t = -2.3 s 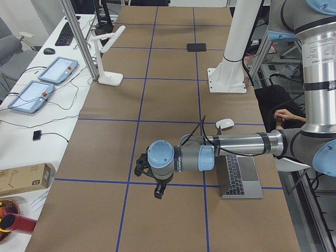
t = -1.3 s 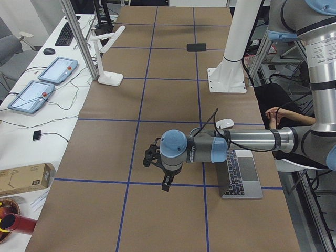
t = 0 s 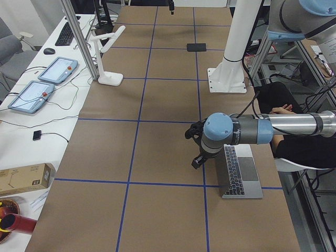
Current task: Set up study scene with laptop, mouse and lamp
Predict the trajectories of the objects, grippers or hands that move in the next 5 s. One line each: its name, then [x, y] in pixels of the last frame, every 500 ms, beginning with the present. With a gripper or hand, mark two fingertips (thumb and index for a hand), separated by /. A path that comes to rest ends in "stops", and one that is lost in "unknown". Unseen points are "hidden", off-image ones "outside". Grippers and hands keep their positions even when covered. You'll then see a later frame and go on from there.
hand on the left: [281, 111]/[286, 107] [278, 114]/[281, 110] [278, 114]/[280, 110] [277, 113]/[279, 109] [277, 113]/[279, 108] [277, 114]/[278, 109] [276, 114]/[278, 110] [276, 114]/[278, 110] [276, 115]/[277, 111] [276, 116]/[275, 112] [276, 116]/[273, 113]
robot's left gripper: [196, 165]/[211, 153] [211, 169]/[222, 154] [203, 160]/[211, 142] [200, 154]/[209, 138] [202, 152]/[214, 138] [204, 152]/[216, 138] [208, 154]/[220, 140] [210, 156]/[222, 141] [211, 160]/[222, 145] [204, 157]/[213, 140] [191, 152]/[194, 132]

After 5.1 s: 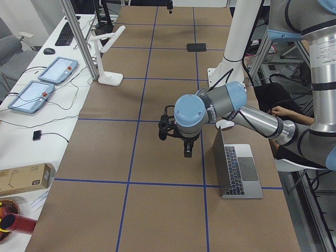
robot's left gripper: [188, 152]/[190, 131] [176, 155]/[172, 133] [170, 158]/[162, 136] [174, 154]/[173, 133] [179, 155]/[185, 136] [183, 154]/[194, 138] [186, 152]/[200, 139] [201, 153]/[215, 141] [208, 154]/[221, 141] [210, 155]/[224, 144] [213, 158]/[227, 147]

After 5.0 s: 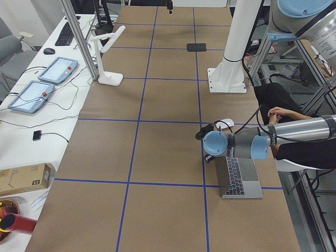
robot's left gripper: [213, 158]/[227, 147] [214, 161]/[228, 150] [211, 161]/[225, 151] [209, 161]/[223, 153] [209, 164]/[223, 157] [210, 167]/[223, 161] [213, 171]/[223, 166] [213, 171]/[222, 166] [215, 170]/[219, 168] stops

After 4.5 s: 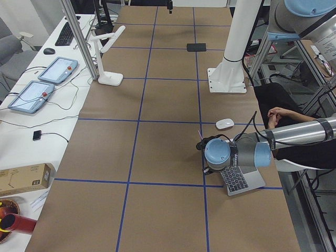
open grey laptop: [234, 166] [230, 165] [227, 165] [218, 163] [201, 159] [184, 151] [176, 143] [171, 136] [170, 127] [171, 115] [166, 106]
hand on the right: [272, 111]/[268, 115] [272, 111]/[268, 115] [272, 111]/[267, 115] [272, 108]/[268, 113] [272, 105]/[269, 110] [273, 105]/[269, 109] [273, 105]/[270, 109] [273, 104]/[270, 108] [273, 104]/[270, 108] outside [276, 106]/[273, 109]
robot's left gripper: [216, 170]/[217, 169] [216, 170]/[217, 169] [213, 169]/[214, 168] [205, 167]/[206, 166] [193, 164]/[194, 163] [177, 154]/[178, 154] [164, 144]/[165, 143] [158, 132]/[159, 132] [153, 118]/[154, 117] [151, 104]/[152, 104] [147, 89]/[148, 89]

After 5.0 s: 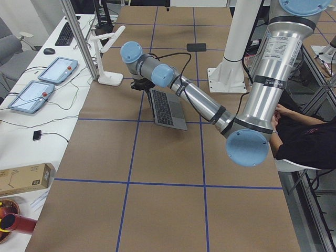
open grey laptop: [166, 106] [161, 101] [155, 97] [150, 93] [147, 93] [145, 93] [143, 93] stops
robot's left gripper: [147, 90]/[148, 89] [143, 81]/[144, 81] [137, 77]/[138, 77] [131, 78]/[132, 78] [128, 77]/[129, 77] [126, 78]/[127, 78] [125, 79]/[126, 79] [124, 79]/[125, 79] [124, 82]/[125, 82] stops
robot's right gripper: [168, 11]/[166, 7] [165, 11]/[163, 7] [165, 13]/[162, 9] [165, 14]/[162, 10] [165, 15]/[162, 11] stops

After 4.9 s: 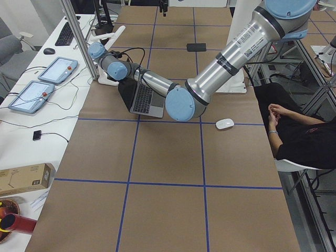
robot's left gripper: [124, 84]/[125, 84] [124, 85]/[125, 85] [125, 88]/[126, 88] [125, 88]/[127, 88] [122, 84]/[130, 85] [119, 82]/[134, 83] [127, 95]/[142, 92] [143, 121]/[156, 111] [159, 130]/[165, 115] [168, 135]/[170, 120] [178, 132]/[178, 117]
robot's right gripper: [164, 17]/[161, 13] [164, 17]/[161, 13] [164, 17]/[161, 13] [164, 17]/[161, 13] [164, 17]/[161, 13] [165, 18]/[161, 15] [169, 22]/[166, 19] [177, 25]/[174, 23] [183, 31]/[180, 29] [189, 37]/[185, 33] [192, 40]/[189, 36]

